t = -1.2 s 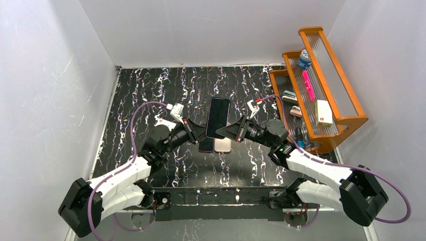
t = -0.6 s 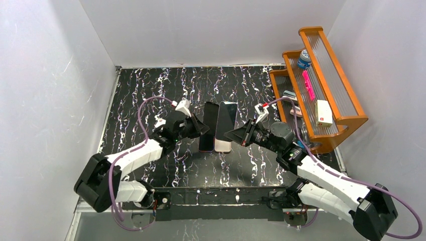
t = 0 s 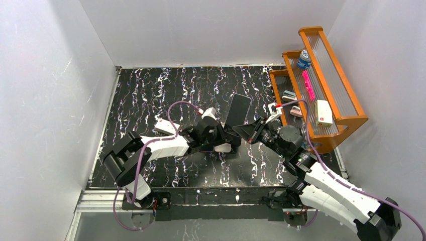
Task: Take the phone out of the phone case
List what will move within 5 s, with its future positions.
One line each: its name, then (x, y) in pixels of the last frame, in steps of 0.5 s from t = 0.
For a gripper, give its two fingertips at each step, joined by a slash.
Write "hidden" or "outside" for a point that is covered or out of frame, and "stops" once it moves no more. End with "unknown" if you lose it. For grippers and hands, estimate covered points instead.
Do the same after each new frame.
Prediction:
dark-screened phone with lavender edge: (237, 113) (240, 113) (242, 112) (242, 113) (241, 114) (233, 123) (223, 129) (219, 130) (216, 130) (202, 134) (189, 139)
black phone case: (232, 133) (238, 137) stops
robot's left gripper: (231, 138)/(232, 138) (236, 142)/(236, 142) (239, 144)/(240, 143) (236, 144)/(244, 139) (225, 146)/(239, 140) (201, 132)/(217, 125) (208, 125)/(225, 123) (212, 125)/(228, 122) (214, 126)/(226, 124) (195, 129)/(208, 127) (183, 135)/(196, 134)
robot's right gripper: (234, 127)/(234, 127) (237, 127)/(237, 126) (237, 126)/(238, 126) (238, 126)/(238, 126) (238, 128)/(238, 128) (233, 133)/(233, 133) (222, 140)/(222, 140) (218, 141)/(219, 141) (217, 141)/(218, 141) (218, 134)/(228, 131) (226, 132)/(239, 129)

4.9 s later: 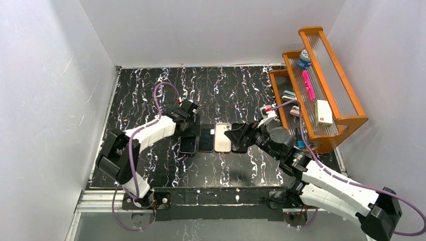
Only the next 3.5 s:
robot's left gripper: (184, 135)/(197, 134) (187, 135)/(200, 134) (188, 134)/(202, 133) (187, 134)/(199, 132) (184, 134)/(197, 132) (187, 134)/(202, 131) (176, 123)/(194, 118) (127, 123)/(146, 117)
robot's right gripper: (226, 132)/(238, 128) (226, 132)/(239, 129) (226, 133)/(239, 129) (225, 133)/(239, 130) (225, 133)/(239, 130) (225, 133)/(239, 130) (239, 132)/(255, 129) (278, 128)/(296, 127)

